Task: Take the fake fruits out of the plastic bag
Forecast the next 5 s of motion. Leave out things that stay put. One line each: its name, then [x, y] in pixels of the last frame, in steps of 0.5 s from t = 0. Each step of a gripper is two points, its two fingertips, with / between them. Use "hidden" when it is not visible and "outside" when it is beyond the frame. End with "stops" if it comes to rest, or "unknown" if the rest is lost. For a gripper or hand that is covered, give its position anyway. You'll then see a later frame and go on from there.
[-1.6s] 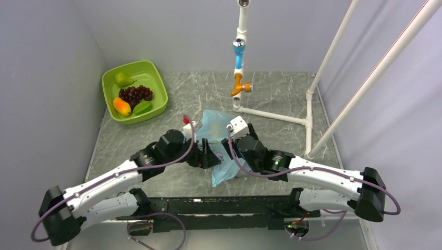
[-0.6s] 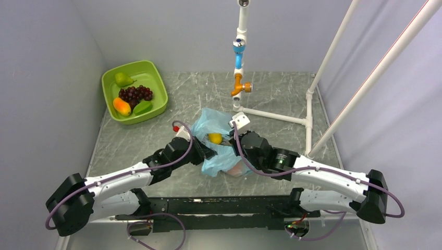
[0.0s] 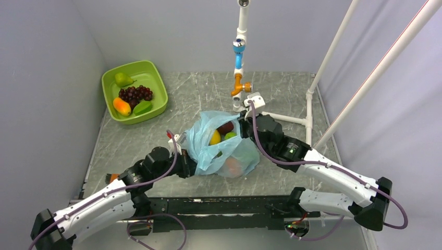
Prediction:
light blue plastic bag: [222, 144] [221, 148] [219, 152] [216, 156] [218, 153] [217, 153] [213, 155] [210, 155] [210, 152] [214, 152] [219, 151]
robot's left gripper: [204, 169]/[204, 169] [192, 173]/[202, 176] [181, 145]/[199, 153] [187, 142]/[204, 155] [180, 138]/[180, 138] [165, 134]/[184, 144] [194, 162]/[203, 168] [213, 170]/[220, 174] [219, 165]/[221, 166] [225, 149]/[230, 150] [231, 164]/[245, 172]
robot's right gripper: [238, 117]/[238, 117] [231, 145]/[247, 137] [223, 163]/[243, 166] [226, 178]/[245, 184] [236, 192]/[237, 192] [224, 189]/[242, 184] [223, 162]/[243, 150] [221, 167]/[237, 152] [233, 152]/[233, 151] [232, 149]/[232, 148] [238, 149]/[239, 149]

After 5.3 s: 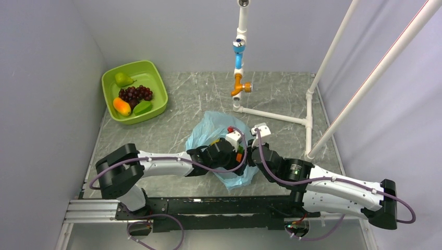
fake orange: [236, 157] [240, 160] [229, 161] [230, 161] [230, 158] [225, 158] [210, 161] [190, 156] [170, 134] [148, 107] [150, 100]
robot's left gripper: [233, 158]/[248, 167] [231, 164]/[241, 170] [218, 166]/[231, 173] [220, 159]/[233, 165] [225, 157]/[240, 163] [216, 158]/[230, 164] [202, 163]/[213, 167] [178, 153]/[192, 157] [157, 130]/[175, 132] [134, 101]/[149, 97] [137, 102]/[148, 93]
robot's right gripper: [246, 148]/[246, 148] [246, 154]/[246, 153] [243, 155]/[243, 155] [241, 159]/[241, 158] [240, 157]/[241, 156] [241, 157]/[241, 156] [239, 158]/[239, 158] [238, 157]/[239, 157] [239, 158]/[239, 157] [238, 158]/[238, 158] [234, 157]/[234, 157]

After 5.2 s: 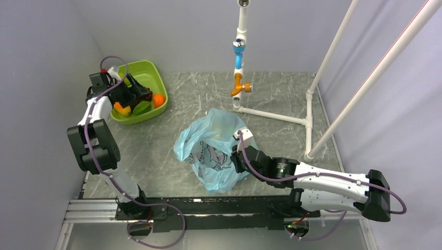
robot's left gripper: [137, 100]/[148, 91] [141, 97]/[155, 92] [172, 120]/[185, 125] [191, 150]/[199, 157] [208, 156]/[218, 161] [215, 175]/[221, 177] [221, 156]/[233, 160] [220, 149]/[229, 152] [218, 145]/[227, 148] [220, 144]/[223, 145] [218, 148]/[219, 149]
robot's right gripper: [231, 157]/[231, 157] [232, 157]/[232, 156] [238, 151]/[238, 151] [238, 152]/[238, 151] [238, 151]/[239, 151] [241, 164]/[242, 164] [240, 167]/[240, 167] [237, 159]/[238, 159] stops

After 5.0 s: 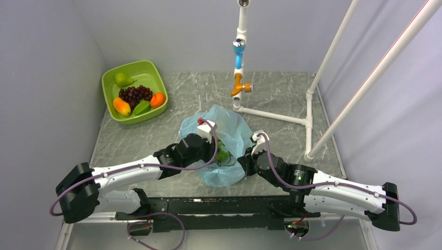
bunch of green grapes: [221, 153] [209, 158] [190, 132] [165, 117] [141, 102] [140, 91] [139, 80] stops
robot's left gripper: [218, 148]/[219, 149] [207, 155]/[208, 156] [185, 126]/[188, 128] [158, 88]/[161, 89] [134, 86]/[134, 86] [133, 70]/[134, 70] [124, 72]/[138, 64] [150, 111]/[162, 106] [177, 151]/[186, 155] [196, 154]/[203, 159] [214, 157]/[220, 160]
robot's right gripper: [238, 158]/[238, 158] [237, 158]/[238, 158] [237, 158]/[237, 158] [236, 158]/[236, 157] [236, 157]/[236, 157] [234, 157]/[234, 157] [233, 156]/[233, 156] [233, 155]/[234, 155] [234, 148]/[234, 148] [232, 143]/[232, 143] [233, 144]/[233, 144]

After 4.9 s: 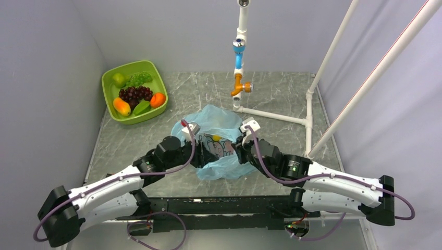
light blue plastic bag: [213, 143] [211, 148] [211, 150] [212, 151] [214, 151] [214, 151] [212, 151] stops
small green striped watermelon: hidden hidden hidden hidden hidden hidden [206, 153] [192, 133] [152, 98] [137, 94] [138, 86]
robot's left gripper: [212, 155]/[218, 158] [219, 158]/[224, 160] [207, 159]/[219, 163] [210, 153]/[226, 157] [221, 156]/[233, 160] [216, 155]/[228, 159] [205, 152]/[216, 158] [191, 133]/[204, 141] [148, 97]/[162, 92] [137, 100]/[141, 88] [128, 85]/[130, 69]
robot's right gripper: [232, 144]/[232, 143] [225, 149]/[226, 149] [210, 151]/[211, 151] [218, 153]/[218, 152] [224, 153]/[224, 153] [230, 154]/[230, 154] [229, 157]/[230, 157] stops

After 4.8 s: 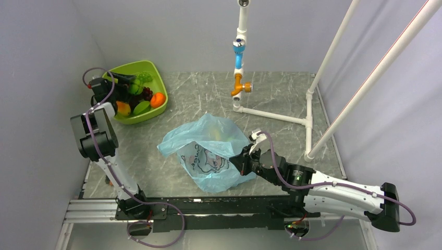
light blue plastic bag: [210, 153] [210, 152] [211, 152] [212, 150] [214, 150] [216, 150] [216, 150] [211, 151] [208, 152] [207, 157] [207, 161]
small green striped watermelon: [135, 86] [144, 84] [151, 82] stops
robot's left gripper: [133, 91]/[135, 76] [129, 94]/[132, 79] [153, 127]/[165, 122] [168, 152]/[180, 152] [185, 149]/[196, 153] [197, 150]/[211, 155] [182, 130]/[198, 137] [207, 153]/[214, 156] [200, 162]/[207, 164] [185, 162]/[195, 162] [195, 163]/[205, 163]
robot's right gripper: [230, 158]/[230, 158] [229, 159]/[229, 159] [230, 155]/[230, 154] [231, 146]/[232, 145] [229, 145]/[230, 145] [232, 146]/[232, 146] [232, 147]/[232, 147] [232, 147]/[232, 147] [216, 156]/[216, 156] [198, 175]/[198, 174] [218, 165]/[218, 165]

